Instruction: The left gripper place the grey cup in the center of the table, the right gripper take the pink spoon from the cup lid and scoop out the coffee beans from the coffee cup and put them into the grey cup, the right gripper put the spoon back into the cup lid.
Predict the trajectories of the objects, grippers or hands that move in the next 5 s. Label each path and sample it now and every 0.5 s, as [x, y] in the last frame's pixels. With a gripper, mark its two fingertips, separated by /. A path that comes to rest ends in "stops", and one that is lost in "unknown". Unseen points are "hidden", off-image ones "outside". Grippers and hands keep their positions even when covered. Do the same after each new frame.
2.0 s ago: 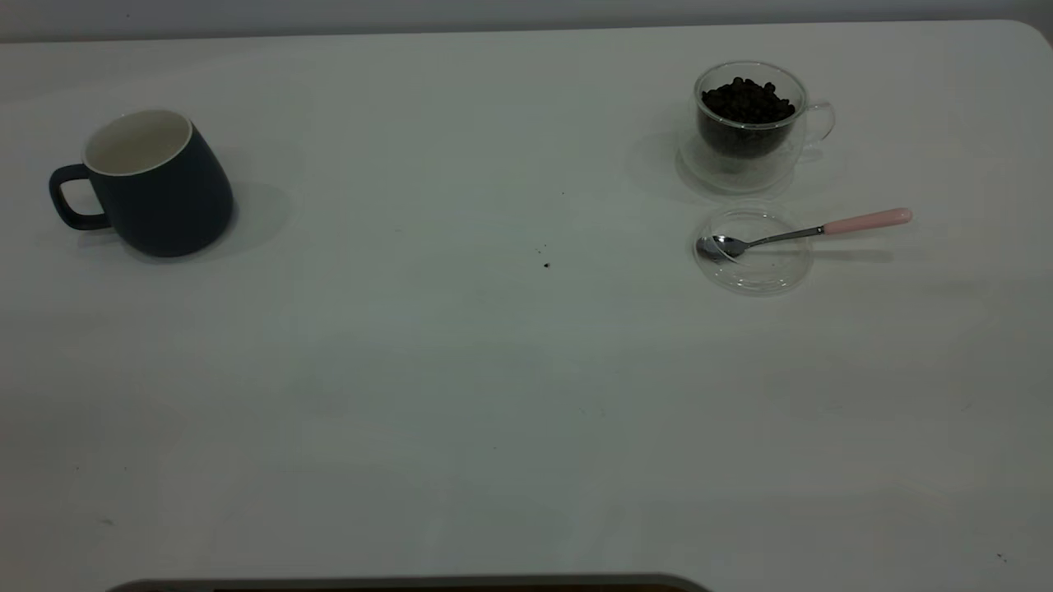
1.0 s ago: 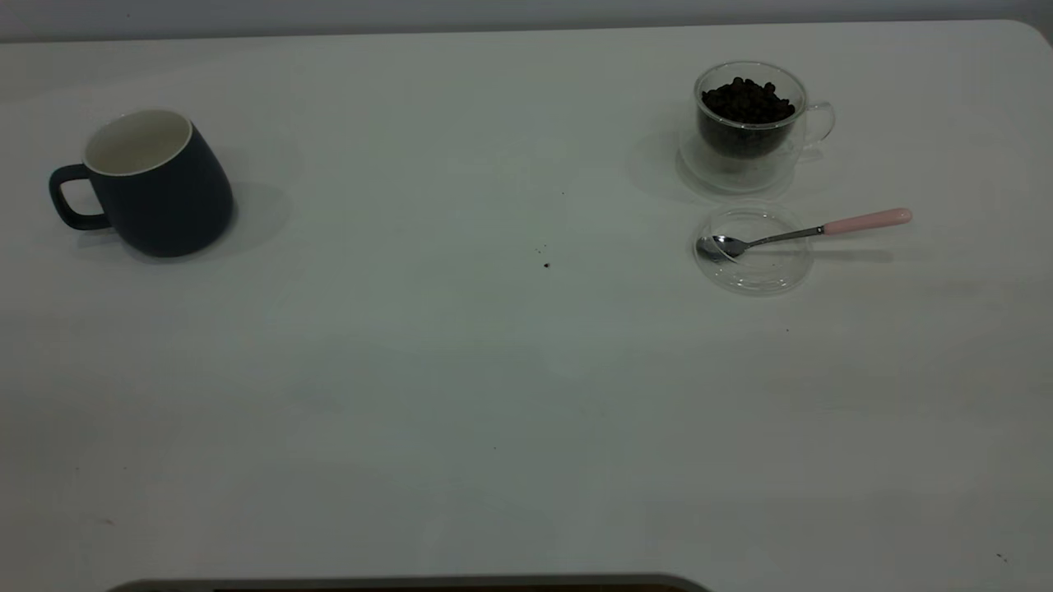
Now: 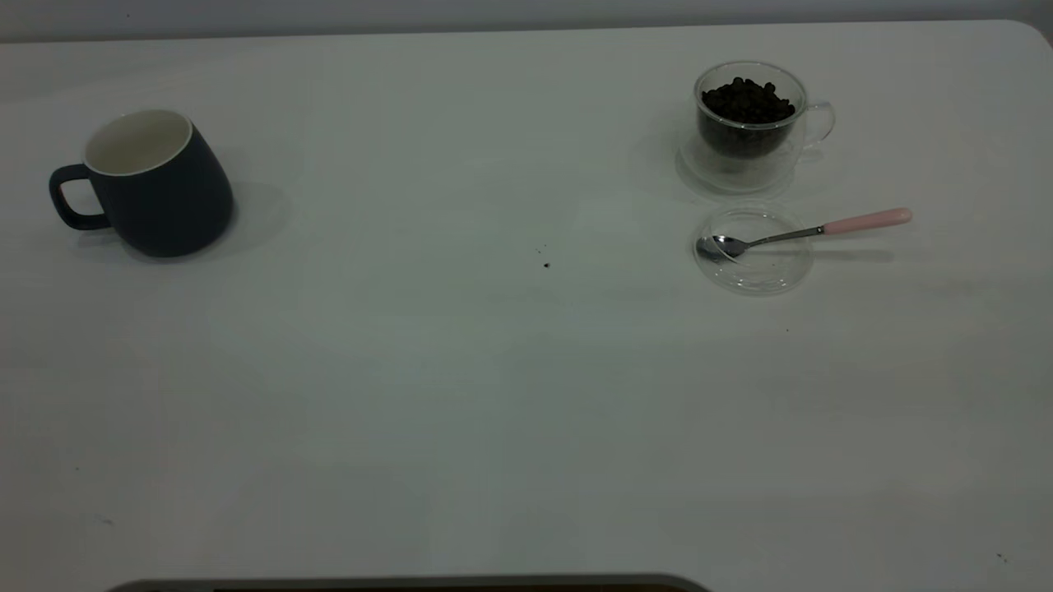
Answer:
dark grey mug: [150, 183] [150, 183] [150, 183] [150, 183] [150, 183] [191, 178] [323, 176] [451, 181] [479, 181] stops
robot's left gripper: outside outside outside outside [7, 129]/[10, 184] [112, 135]/[111, 190] [264, 124]/[255, 181] [424, 119]/[416, 181] outside outside outside

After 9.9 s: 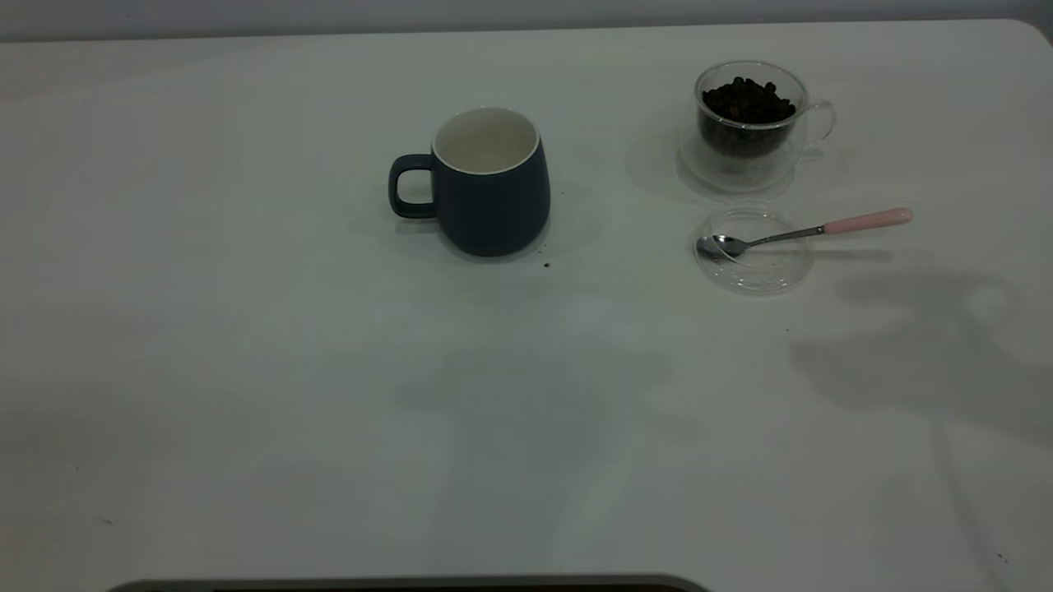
pink-handled spoon: [806, 232] [806, 232] [806, 232] [806, 232] [806, 232] [806, 232] [803, 229] [797, 224] [799, 212] [839, 147] [848, 44]
robot's right gripper: outside [943, 107]/[999, 161] [893, 201]/[943, 245] [893, 204]/[939, 243] [887, 209]/[927, 245] [869, 205]/[902, 239] [863, 192]/[892, 227] [872, 203]/[885, 218] [875, 193]/[880, 201] [938, 99]/[943, 107] outside

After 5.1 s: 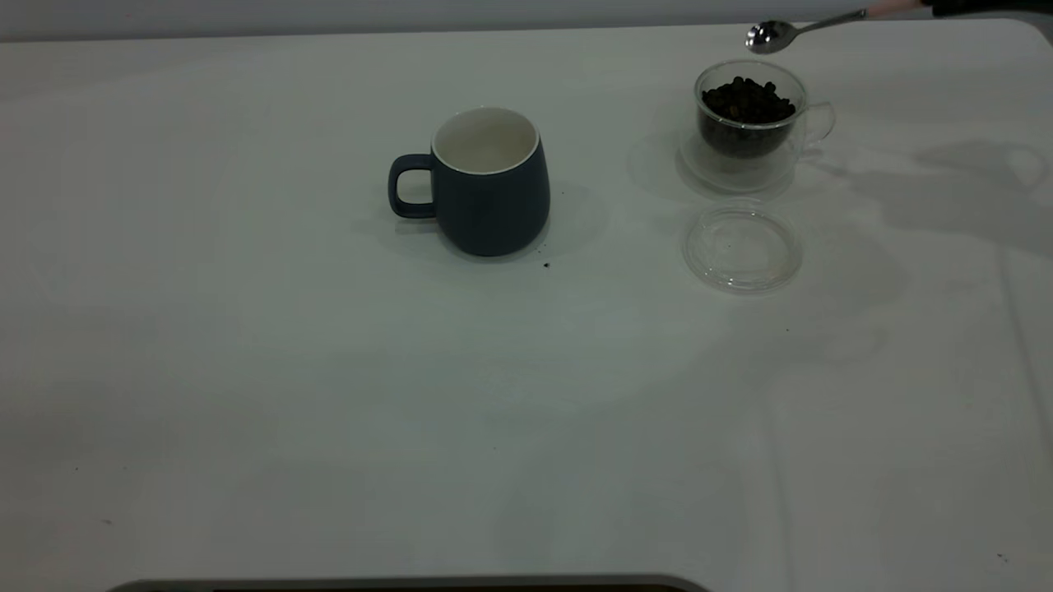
pink-handled spoon: [851, 20] [838, 66] [836, 87] [844, 87] [845, 76] [847, 64] [843, 75] [838, 84] [835, 91] [830, 87] [825, 80]
robot's right gripper: outside/[934, 2] [910, 51]/[916, 57] [906, 68]/[912, 76] [915, 65]/[921, 75] [923, 59]/[928, 71] [919, 44]/[923, 57] [908, 62]/[912, 75] [903, 65]/[907, 78] [902, 74]/[905, 88] [890, 81]/[892, 95] [900, 69]/[901, 84]

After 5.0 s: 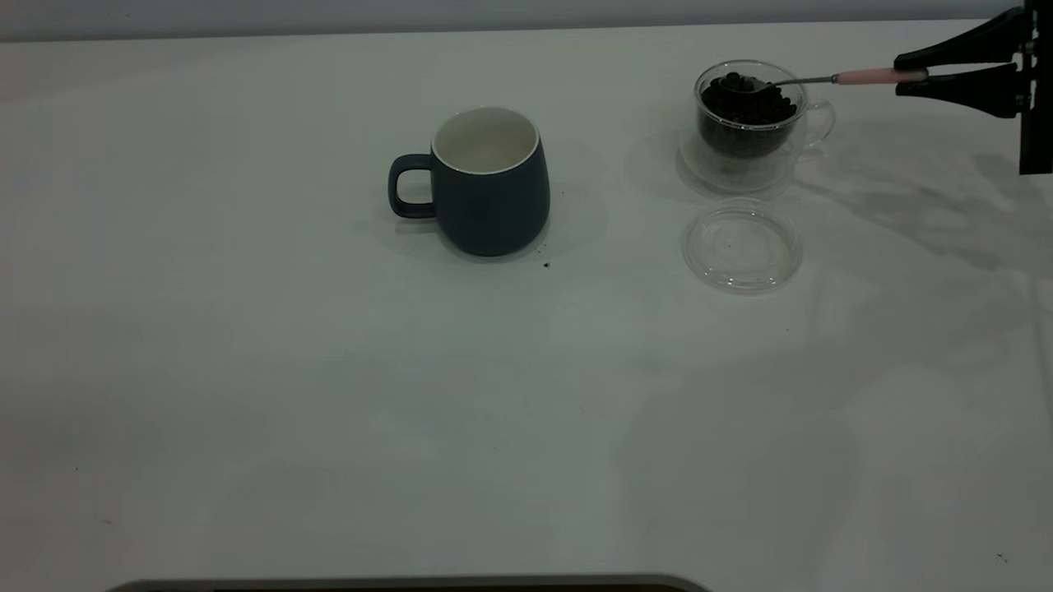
pink-handled spoon: [826, 81] [810, 71] [656, 85] [581, 108] [580, 101] [658, 131] [788, 185] [830, 238] [800, 238] [790, 247] [788, 250]
robot's right gripper: [899, 71]/[900, 85] [889, 64]/[889, 78] [737, 74]/[739, 87] [662, 91]/[666, 103] [660, 96]/[664, 99] [731, 15]/[735, 25] [906, 158]/[909, 173] [903, 238]/[906, 252] [879, 237]/[881, 249] [857, 239]/[865, 270] [855, 230]/[879, 294]

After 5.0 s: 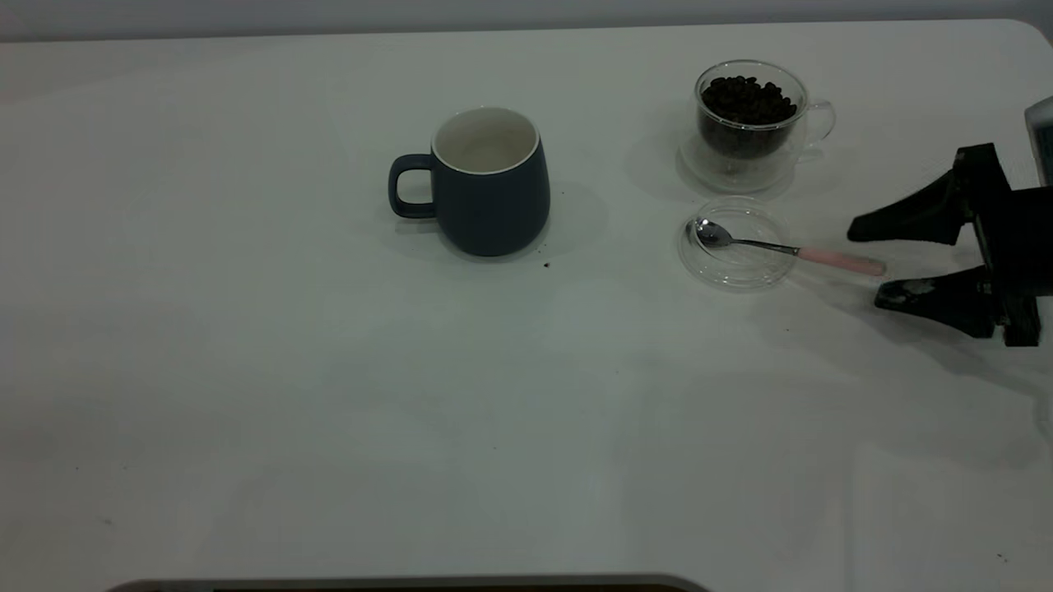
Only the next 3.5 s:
robot's right gripper: [855, 230]/[879, 294] [1010, 125]/outside outside outside outside outside outside outside

